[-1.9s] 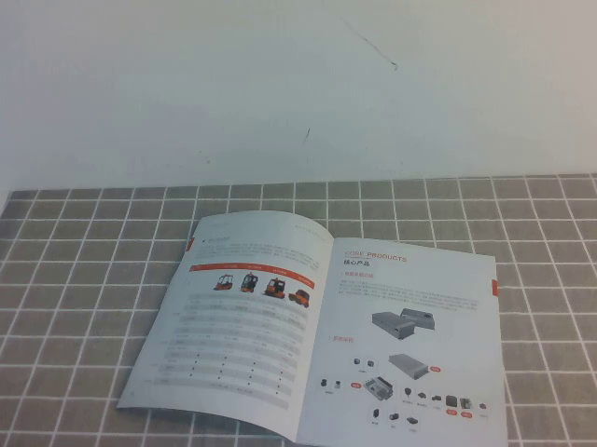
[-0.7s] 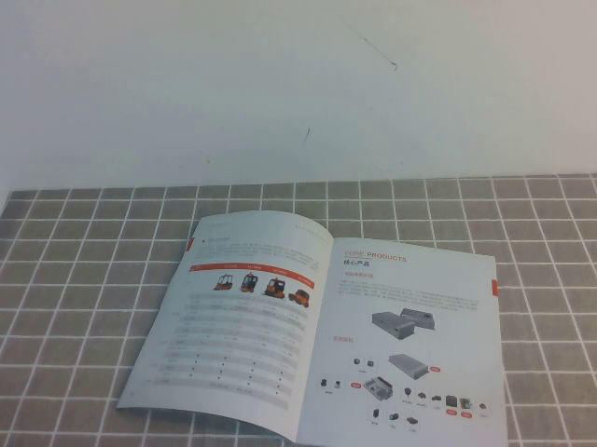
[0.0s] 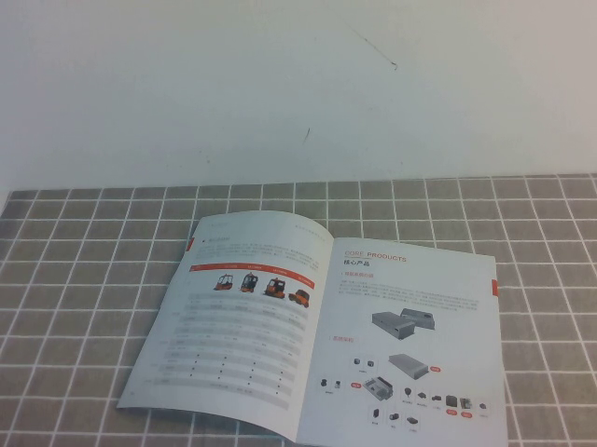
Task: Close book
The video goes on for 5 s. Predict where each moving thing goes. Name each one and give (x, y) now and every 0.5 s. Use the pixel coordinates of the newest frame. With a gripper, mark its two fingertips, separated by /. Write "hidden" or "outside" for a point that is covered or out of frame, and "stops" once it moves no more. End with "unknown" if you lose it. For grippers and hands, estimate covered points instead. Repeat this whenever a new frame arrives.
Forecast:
left gripper: outside outside outside outside outside outside outside outside (138, 311)/(138, 328) (155, 293)/(154, 308) (170, 286)/(168, 300)
right gripper: outside outside outside outside outside outside outside outside outside (486, 321)/(493, 338) (471, 361)/(479, 377)

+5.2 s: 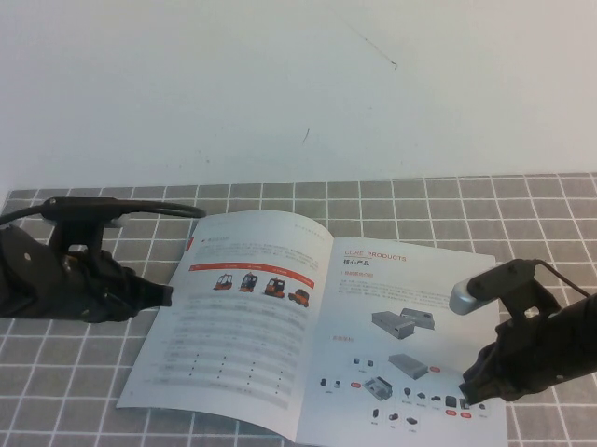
white product brochure book: (319, 332) (319, 332) (356, 330) (377, 333) (391, 338) (406, 343) stops
left gripper: (173, 290)/(171, 303) (176, 307)/(175, 320) (219, 329)/(223, 343) (177, 316)/(181, 332) (112, 294)/(114, 311) (47, 272)/(48, 290) (20, 277)/(37, 369) (14, 284)/(41, 432) (21, 283)/(47, 434) (25, 284)/(49, 436) outside

